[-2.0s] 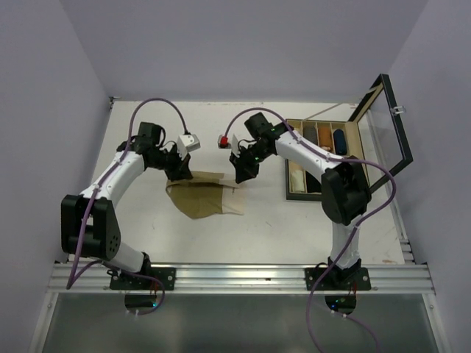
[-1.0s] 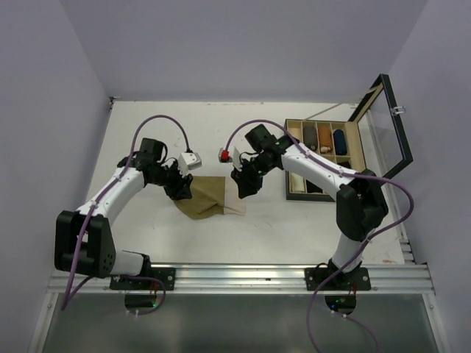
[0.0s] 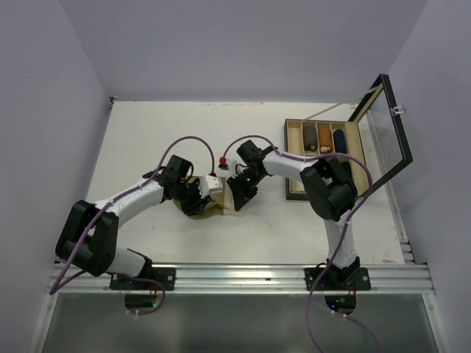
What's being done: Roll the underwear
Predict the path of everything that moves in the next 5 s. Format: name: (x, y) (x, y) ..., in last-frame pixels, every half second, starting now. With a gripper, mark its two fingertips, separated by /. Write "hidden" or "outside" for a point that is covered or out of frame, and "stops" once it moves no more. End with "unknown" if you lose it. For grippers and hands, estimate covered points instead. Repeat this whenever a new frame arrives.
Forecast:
robot's left gripper: (202, 205)/(204, 213) (202, 215)/(202, 215) (199, 223)/(199, 224) (196, 209)/(197, 227) (172, 194)/(180, 200) (166, 194)/(172, 198) (170, 184)/(174, 186) (167, 191)/(172, 193) (167, 192)/(173, 194) (169, 193)/(169, 193) (164, 195)/(164, 195)
robot's right gripper: (236, 209)/(237, 208) (236, 209)/(237, 209) (238, 211)/(238, 210) (241, 209)/(242, 207) (240, 210)/(241, 208) (243, 213)/(244, 212) (234, 183)/(234, 182) (236, 192)/(237, 190) stops

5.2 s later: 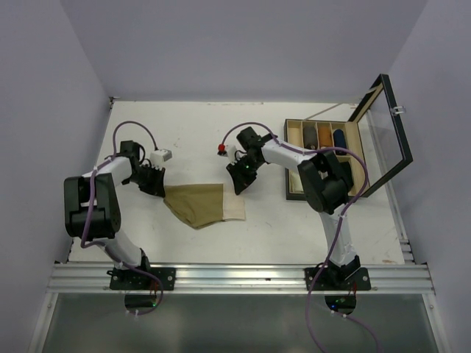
robot's left gripper: (164, 195)/(164, 195) (164, 164)/(172, 169) (183, 188)/(186, 188) (178, 182)/(181, 184) (186, 205)/(188, 206) (176, 182)/(180, 188) (184, 200)/(185, 215) (183, 196)/(184, 210) (184, 199)/(184, 212) (186, 203)/(184, 217) (194, 211)/(190, 224)
robot's right gripper: (236, 193)/(237, 193) (227, 188)/(232, 184) (225, 195)/(231, 193) (233, 189)/(236, 188) (232, 210)/(234, 210) (236, 202)/(239, 198) (243, 222)/(240, 210) (235, 220)/(233, 212) (230, 219)/(229, 216) (230, 217)/(230, 217) (234, 217)/(234, 216)

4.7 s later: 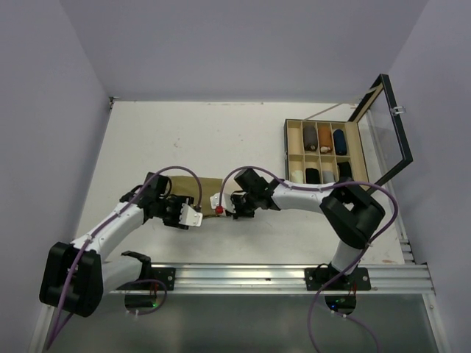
olive underwear with beige waistband: (202, 196) (203, 197) (204, 198) (205, 200) (207, 199) (207, 198) (207, 195) (208, 190) (209, 188) (209, 185) (209, 183)
robot's left gripper: (190, 207)/(187, 221) (197, 215)/(195, 223) (198, 219)/(198, 219) (194, 224)/(194, 224) (196, 217)/(196, 217) (197, 201)/(197, 201) (201, 183)/(201, 183) (202, 181)/(202, 181) (204, 176)/(204, 177) (205, 161)/(207, 171) (168, 152)/(181, 170)
robot's right gripper: (233, 216)/(233, 216) (235, 216)/(235, 216) (236, 212)/(236, 212) (238, 215)/(238, 215) (239, 214)/(239, 214) (240, 205)/(240, 205) (242, 190)/(242, 190) (242, 190)/(242, 190) (242, 183)/(242, 181) (244, 175)/(245, 174) (241, 186)/(241, 186)

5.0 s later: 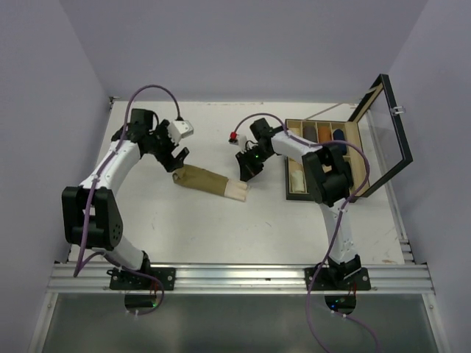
robot's left gripper: (171, 147)/(183, 166) (164, 180)/(178, 194) (191, 150)/(203, 165) (149, 103)/(171, 117) (186, 177)/(192, 191) (199, 204)/(197, 213) (200, 212)/(195, 219) (207, 215)/(202, 221) (205, 221)/(205, 221) (211, 206)/(211, 206) (211, 206)/(211, 206)
robot's right gripper: (241, 183)/(242, 183) (232, 214)/(233, 213) (250, 199)/(252, 197) (231, 170)/(237, 155) (208, 185)/(212, 185) (212, 197)/(214, 197) (215, 200)/(217, 200) (215, 201)/(217, 201) (216, 201)/(218, 201) (219, 204)/(220, 204) (219, 184)/(220, 183)

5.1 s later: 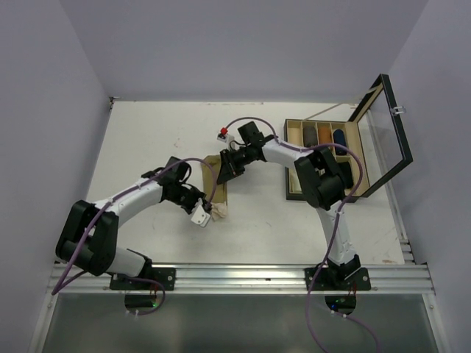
robot's left gripper: (211, 206)/(211, 206) (214, 189)/(214, 189) (210, 197)/(210, 197) (209, 201)/(209, 201) (210, 200)/(210, 200) (216, 196)/(216, 196) (218, 196)/(218, 196) (218, 196)/(219, 196) (215, 196)/(218, 198) (212, 195)/(214, 205) (216, 199)/(216, 210)
robot's right gripper: (217, 184)/(219, 183) (217, 192)/(218, 192) (218, 193)/(219, 193) (218, 193)/(219, 193) (232, 190)/(234, 190) (238, 192)/(239, 193) (223, 198)/(224, 199) (224, 205)/(224, 205) (227, 201)/(227, 202) (224, 201)/(225, 201) (223, 201)/(223, 201)

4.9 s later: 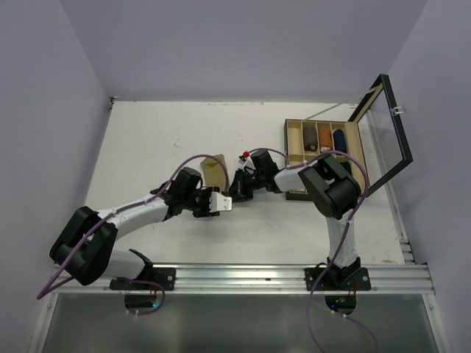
olive underwear with beige waistband: (216, 180) (216, 179) (218, 182) (220, 184) (219, 190) (216, 199) (211, 203) (205, 201) stops
robot's left gripper: (216, 200)/(216, 211) (220, 203)/(219, 213) (221, 205)/(220, 207) (222, 210)/(221, 211) (222, 212)/(222, 212) (217, 225)/(217, 225) (215, 227)/(215, 227) (206, 222)/(207, 223) (172, 182)/(175, 187) (195, 215)/(194, 222) (205, 214)/(204, 222)
robot's right gripper: (223, 201)/(223, 201) (221, 200)/(222, 200) (222, 190)/(222, 190) (254, 126)/(266, 120) (261, 180)/(266, 163) (229, 232)/(227, 220) (219, 232)/(216, 222) (211, 226)/(210, 225) (208, 220)/(208, 220) stops

